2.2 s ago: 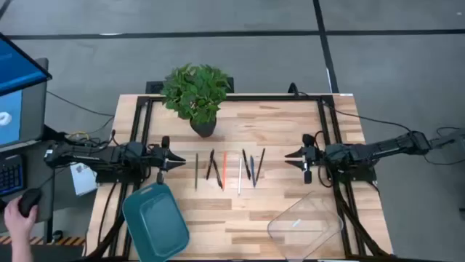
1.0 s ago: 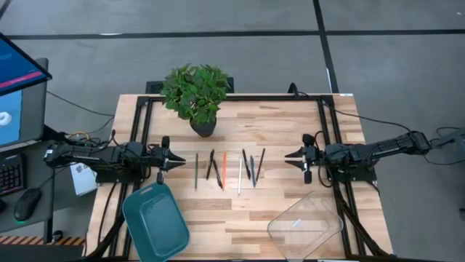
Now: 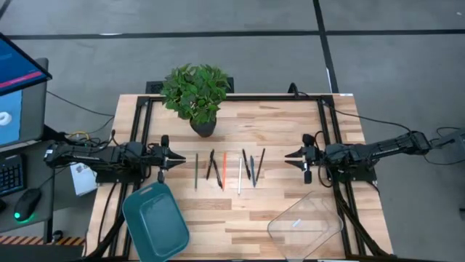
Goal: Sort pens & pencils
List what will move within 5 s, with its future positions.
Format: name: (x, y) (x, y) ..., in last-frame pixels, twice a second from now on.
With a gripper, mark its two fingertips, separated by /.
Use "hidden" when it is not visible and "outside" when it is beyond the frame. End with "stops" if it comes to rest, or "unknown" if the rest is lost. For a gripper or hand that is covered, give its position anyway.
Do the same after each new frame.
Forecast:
robot's left gripper: (186, 160)/(186, 162) (186, 160)/(186, 162) (186, 160)/(186, 162) (186, 160)/(186, 162) (186, 159)/(186, 161) (186, 158)/(186, 160) (186, 159)/(186, 161) (186, 159)/(186, 161) (183, 143)/(183, 144) (176, 126)/(177, 127) (192, 127)/(192, 129)
robot's right gripper: (285, 161)/(285, 156) (285, 161)/(285, 156) (285, 161)/(285, 156) (285, 161)/(285, 156) (285, 161)/(285, 156) (285, 161)/(285, 156) (285, 161)/(285, 156) (285, 161)/(285, 156) (286, 147)/(286, 142) (282, 127)/(283, 123) (261, 129)/(263, 125)

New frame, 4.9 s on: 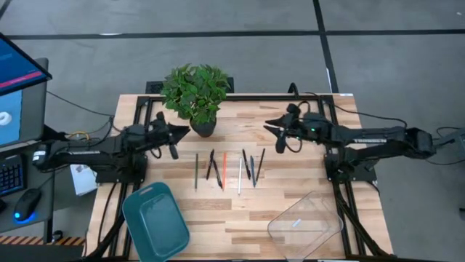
robot's left gripper: (190, 127)/(191, 129) (196, 138)/(196, 140) (192, 145)/(192, 147) (189, 150)/(190, 152) (182, 155)/(183, 157) (185, 158)/(186, 160) stops
robot's right gripper: (263, 126)/(265, 122) (262, 144)/(262, 140) (261, 155)/(261, 150) (262, 156)/(261, 152) (264, 151)/(263, 146) (264, 151)/(263, 147) (267, 156)/(265, 151) (263, 153)/(261, 149) (265, 153)/(262, 150) (264, 157)/(260, 154) (263, 158)/(260, 155)

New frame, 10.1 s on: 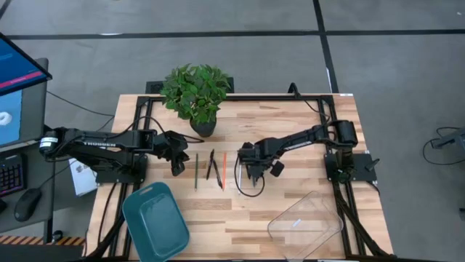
black pencil: (260, 165) (260, 166) (256, 170) (256, 170) (255, 171) (254, 171) (248, 167) (242, 164) (240, 165) (244, 172) (248, 180)
robot's right gripper: (262, 164)/(258, 161) (262, 164)/(258, 162) (262, 165)/(260, 163) (261, 165)/(260, 163) (261, 164)/(260, 163) (261, 165)/(259, 163) (254, 163)/(252, 161) (248, 158)/(246, 156) (248, 160)/(247, 158) (253, 169)/(252, 167) (259, 175)/(258, 173)

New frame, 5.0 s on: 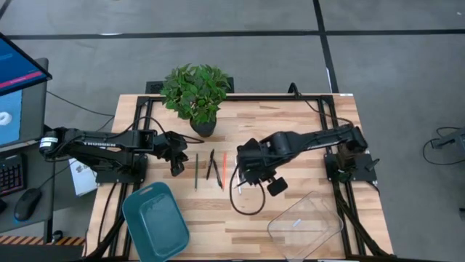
black pencil: (248, 180) (243, 173) (235, 144) (231, 140) (237, 142) (258, 150) (281, 167) (298, 192) (309, 212) (310, 216) (308, 212)
robot's left gripper: (187, 158)/(188, 160) (188, 157)/(188, 158) (188, 155)/(188, 157) (188, 153)/(188, 154) (188, 152)/(189, 154) (189, 151)/(190, 153) (190, 150)/(191, 151) (193, 149)/(193, 151) stops
robot's right gripper: (259, 175)/(258, 173) (251, 175)/(250, 172) (237, 147)/(236, 144) (231, 146)/(230, 143) (235, 143)/(234, 140) (257, 155)/(256, 152) (283, 171)/(281, 168) (295, 196)/(293, 193) (316, 219)/(313, 217) (311, 217)/(309, 215) (311, 216)/(309, 214)

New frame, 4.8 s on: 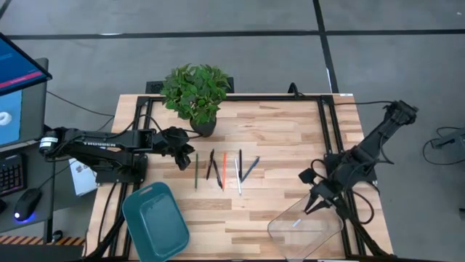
black pencil: (307, 213) (310, 211) (311, 210) (308, 210) (305, 210) (303, 210) (302, 210) (301, 210) (297, 218) (294, 223) (294, 223)
robot's right gripper: (307, 215)/(305, 212) (311, 210)/(310, 208) (313, 212)/(311, 210) (307, 213)/(305, 210) (302, 213)/(301, 211) (300, 212)/(299, 209) (300, 211)/(299, 209) (299, 210)/(298, 207) (298, 211)/(297, 208) (297, 209)/(296, 205) (279, 185)/(279, 182)

